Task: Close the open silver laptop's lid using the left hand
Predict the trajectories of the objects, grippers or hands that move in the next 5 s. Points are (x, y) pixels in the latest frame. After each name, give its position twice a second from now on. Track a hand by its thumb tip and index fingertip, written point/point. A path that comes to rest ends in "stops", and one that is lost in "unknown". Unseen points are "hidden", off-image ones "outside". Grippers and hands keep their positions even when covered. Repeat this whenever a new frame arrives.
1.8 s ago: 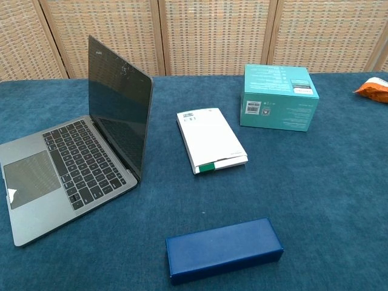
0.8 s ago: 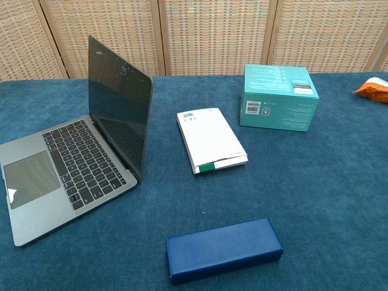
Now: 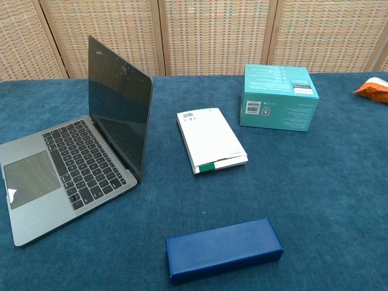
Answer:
left robot hand: outside (0, 41)/(50, 35) (45, 13)/(97, 14) (86, 13)/(132, 20) (102, 29)/(145, 37) (99, 39)/(140, 51) (97, 36)/(132, 59) (92, 34)/(124, 62) (82, 33)/(113, 64) (75, 30)/(105, 64) (73, 25)/(102, 63)

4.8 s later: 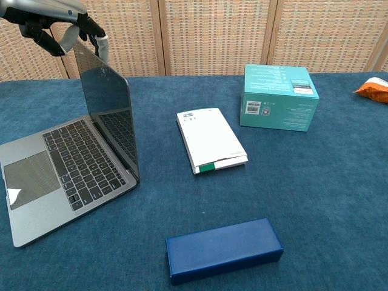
silver laptop: (73, 149) (71, 150) (69, 152) (67, 153) (65, 155) (62, 158) (59, 161) (58, 164) (58, 168) (58, 171) (59, 174)
left robot hand: (76, 26)/(105, 63) (68, 25)/(97, 64) (61, 33)/(86, 72) (44, 37)/(72, 79) (26, 47)/(55, 90) (11, 67)/(41, 109) (0, 91)/(25, 132) (0, 115)/(16, 152) (0, 141)/(10, 176) (0, 158)/(4, 191) (0, 175)/(0, 206)

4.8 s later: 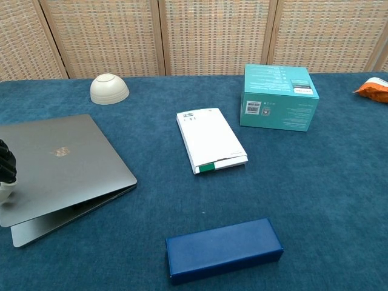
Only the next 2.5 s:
left robot hand: (0, 170)/(0, 202) (0, 184)/(0, 213) (0, 187)/(0, 215) (0, 189)/(0, 215) (0, 152)/(37, 147) outside

